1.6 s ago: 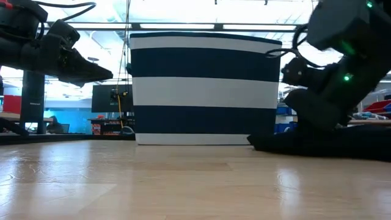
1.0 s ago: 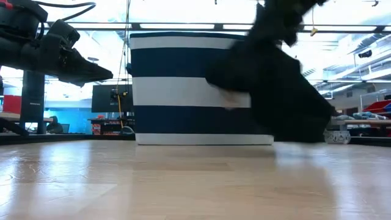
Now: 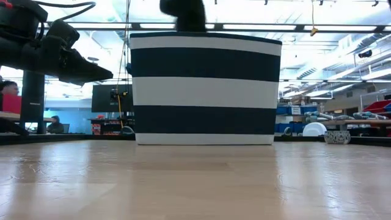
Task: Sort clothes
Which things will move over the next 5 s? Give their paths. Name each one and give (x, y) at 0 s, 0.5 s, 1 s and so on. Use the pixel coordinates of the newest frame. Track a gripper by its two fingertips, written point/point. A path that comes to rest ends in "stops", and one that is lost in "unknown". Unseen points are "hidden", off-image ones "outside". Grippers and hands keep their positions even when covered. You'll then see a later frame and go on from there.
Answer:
robot's right gripper: outside (165, 62)/(165, 62) (166, 92)/(167, 92) (171, 54)/(173, 56) (199, 31)/(202, 34) (248, 3)/(249, 9) (255, 7)/(255, 13) (268, 47)/(266, 53) (279, 82)/(276, 87) (294, 84)/(291, 89) (304, 73)/(300, 78)

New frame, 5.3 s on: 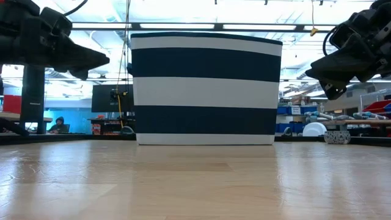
robot's left gripper: (108, 61)/(105, 58) (101, 53)/(96, 49) (100, 56)/(94, 52) (99, 58)/(94, 54) (99, 58)/(94, 53) (99, 58)/(94, 54) (100, 56)/(94, 52) stops
robot's right gripper: (311, 68)/(306, 74) (315, 67)/(310, 73) (317, 59)/(311, 66) (319, 54)/(313, 61) (318, 49)/(313, 54) (308, 60)/(305, 63) (306, 55)/(304, 59) (304, 60)/(302, 63) stops

